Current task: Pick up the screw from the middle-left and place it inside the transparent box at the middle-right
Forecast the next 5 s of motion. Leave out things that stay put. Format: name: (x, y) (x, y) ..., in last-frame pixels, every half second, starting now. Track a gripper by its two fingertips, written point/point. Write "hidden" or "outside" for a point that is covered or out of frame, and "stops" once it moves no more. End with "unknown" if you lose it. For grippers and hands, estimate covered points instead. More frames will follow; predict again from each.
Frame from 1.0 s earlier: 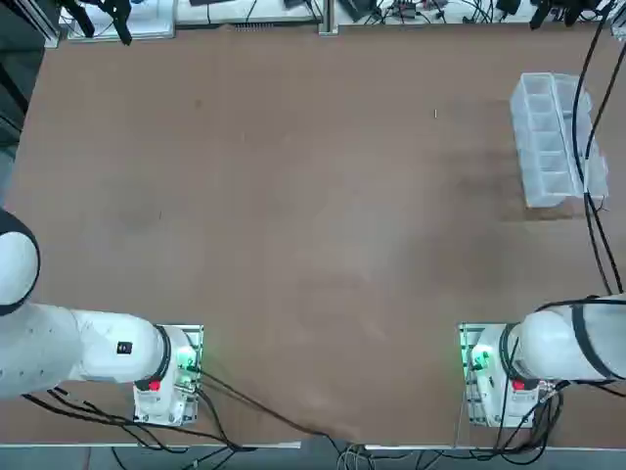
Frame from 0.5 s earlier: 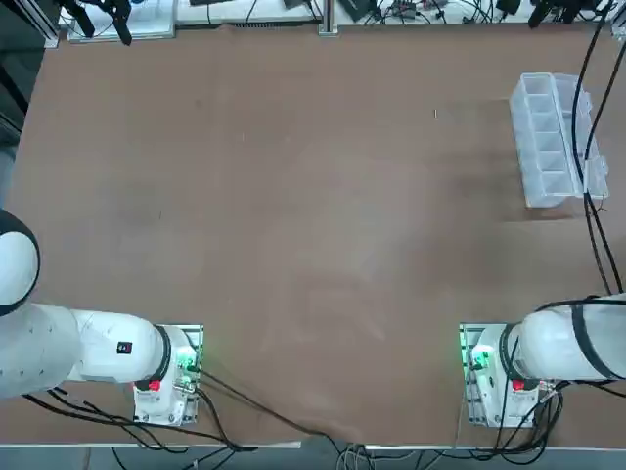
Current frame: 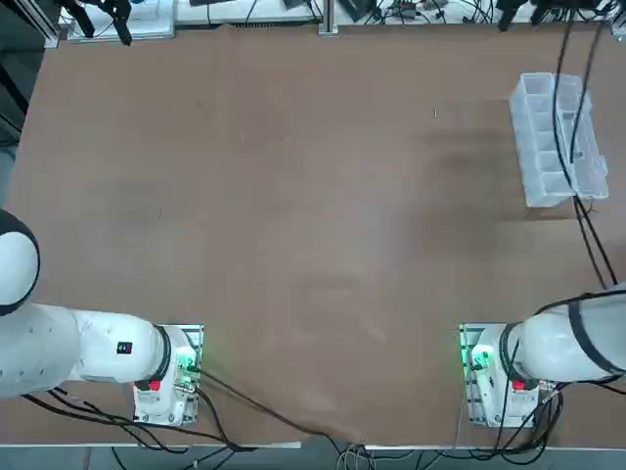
small metal screw: (435, 114) (435, 114) (435, 114) (435, 114) (435, 114) (435, 114) (435, 114) (436, 114) (441, 111) (451, 97) (493, 88)
right gripper: (502, 30)/(535, 25) (463, 60)/(489, 56) (448, 79)/(473, 76) (434, 98)/(456, 96) (430, 107)/(450, 105) (430, 113)/(447, 111) (432, 115)/(444, 114) (434, 115)/(440, 114) (438, 111)/(443, 110) (451, 96)/(455, 95) (492, 86)/(496, 86)

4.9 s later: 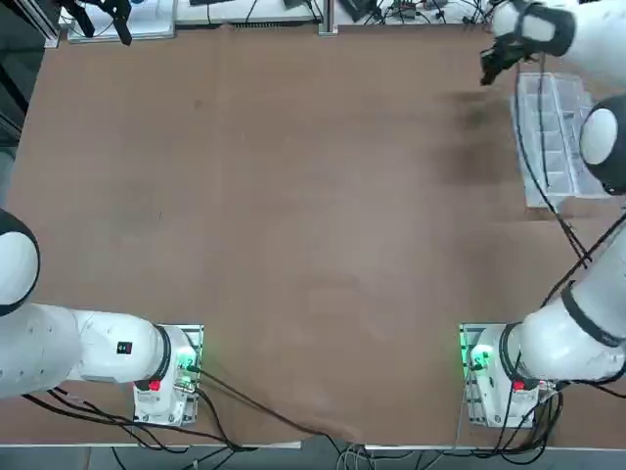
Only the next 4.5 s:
small metal screw: (483, 86) (521, 93) (545, 108) (544, 116) hidden hidden hidden hidden hidden hidden
right gripper: (482, 84)/(486, 84) (520, 91)/(524, 91) (544, 106)/(548, 106) (543, 113)/(546, 114) (541, 115)/(555, 110) (542, 88)/(565, 79) (537, 45)/(565, 36) (533, 32)/(565, 25) stops

